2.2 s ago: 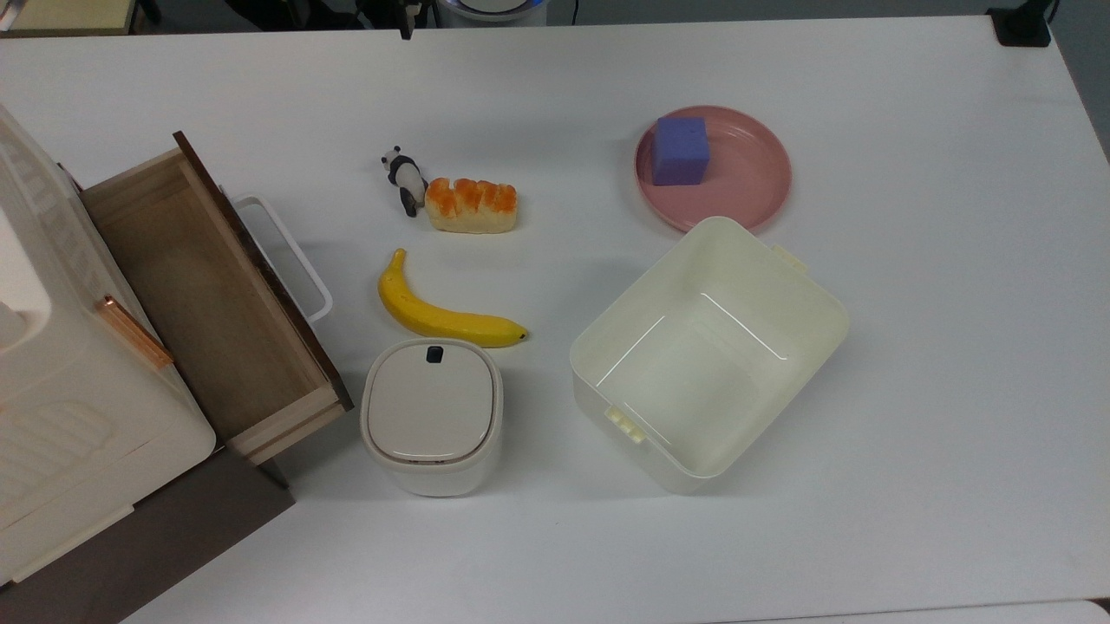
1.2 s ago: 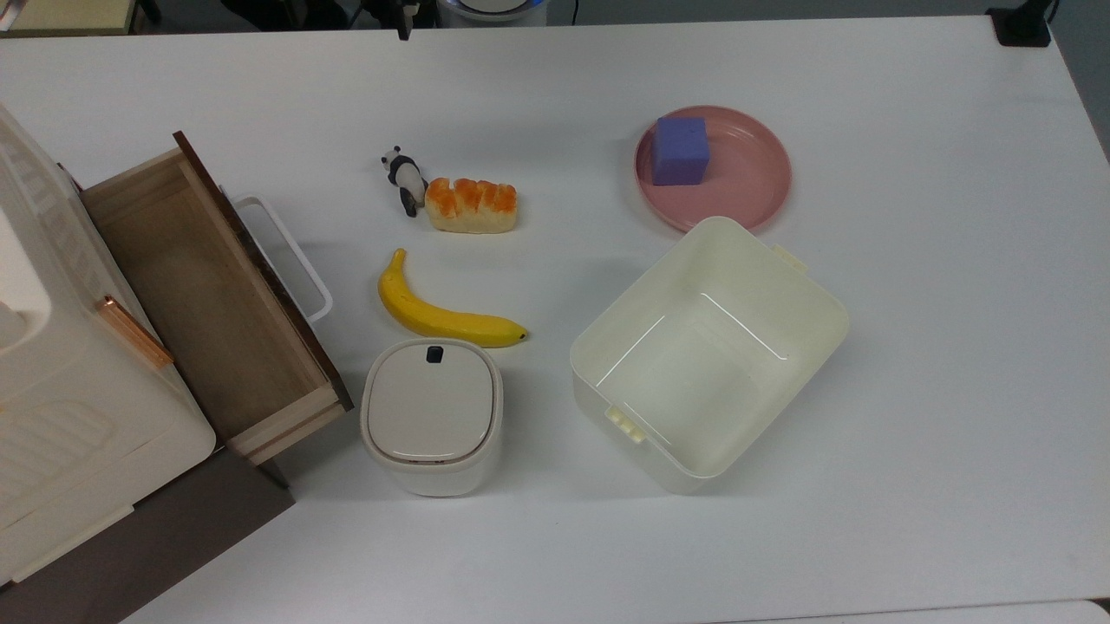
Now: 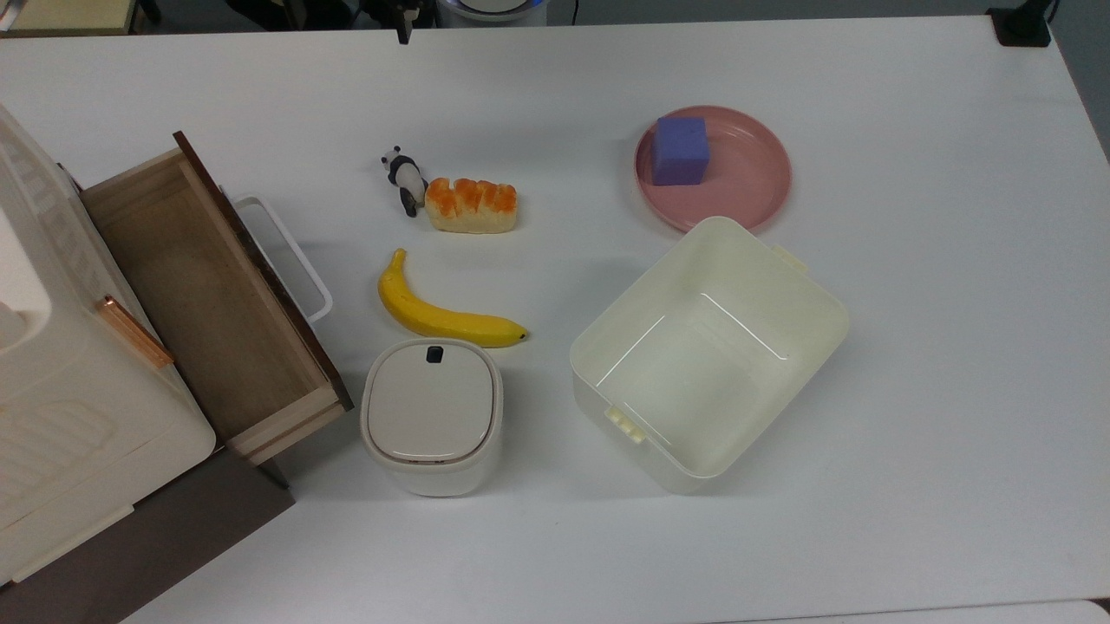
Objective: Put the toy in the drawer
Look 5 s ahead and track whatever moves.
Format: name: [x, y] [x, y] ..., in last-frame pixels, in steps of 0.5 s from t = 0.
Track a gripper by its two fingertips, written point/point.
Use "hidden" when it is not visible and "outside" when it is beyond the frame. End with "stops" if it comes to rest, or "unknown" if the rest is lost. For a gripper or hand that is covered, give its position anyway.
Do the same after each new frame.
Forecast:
gripper: [304, 23]/[401, 36] [316, 35]/[407, 42] [331, 84]/[412, 82] [330, 83]/[411, 81] [329, 83]/[411, 81] [328, 82]/[409, 81] [330, 83]/[410, 82] [342, 112]/[417, 108] [350, 147]/[421, 139] [373, 164]/[437, 157] [385, 168]/[416, 167]

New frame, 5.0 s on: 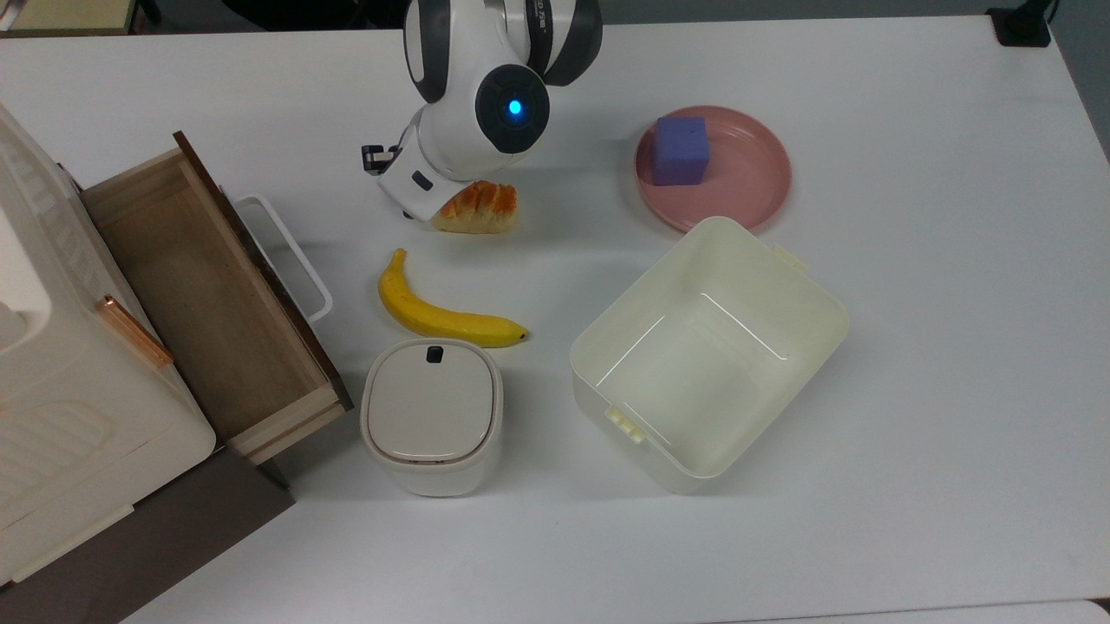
black and white panda toy: [406, 182] [397, 186] [380, 192] [330, 198] [222, 208] [200, 261] [243, 349] [262, 385] stops
gripper: [385, 169]/[415, 168] [378, 175]/[405, 175] [377, 179]/[406, 183] [313, 185]/[347, 197] [220, 193]/[251, 213] [155, 191]/[184, 213] [119, 159]/[190, 216] [122, 149]/[193, 207] [204, 22]/[276, 63] outside/[337, 24] [297, 21]/[389, 42]

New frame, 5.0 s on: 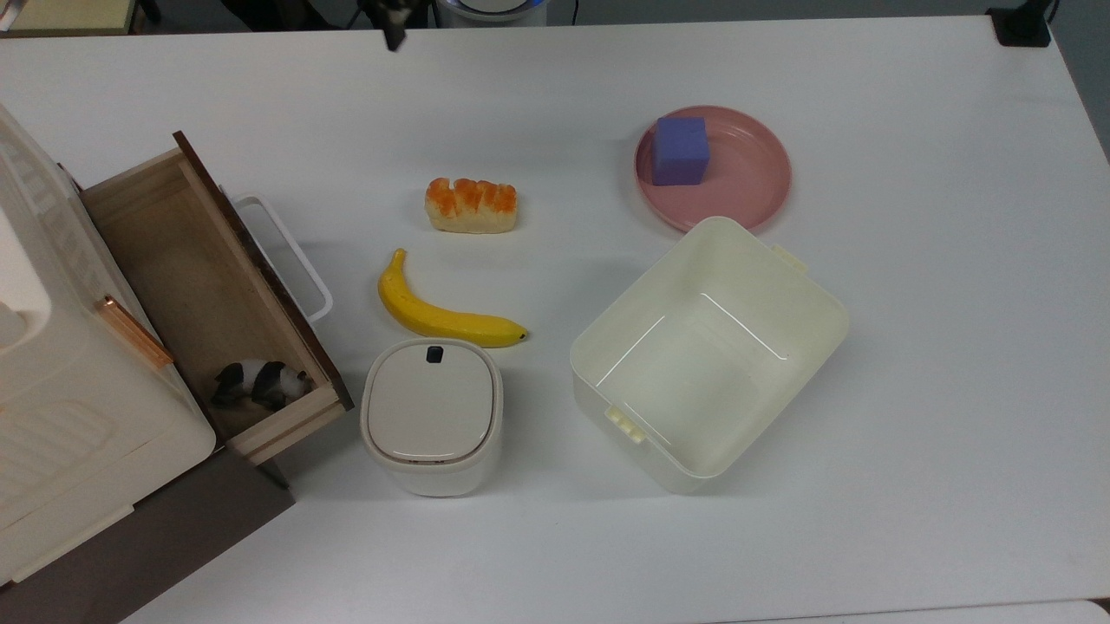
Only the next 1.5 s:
gripper: [300, 23]/[392, 44] [325, 45]/[422, 53] [355, 44]/[452, 48] [333, 33]/[428, 43]

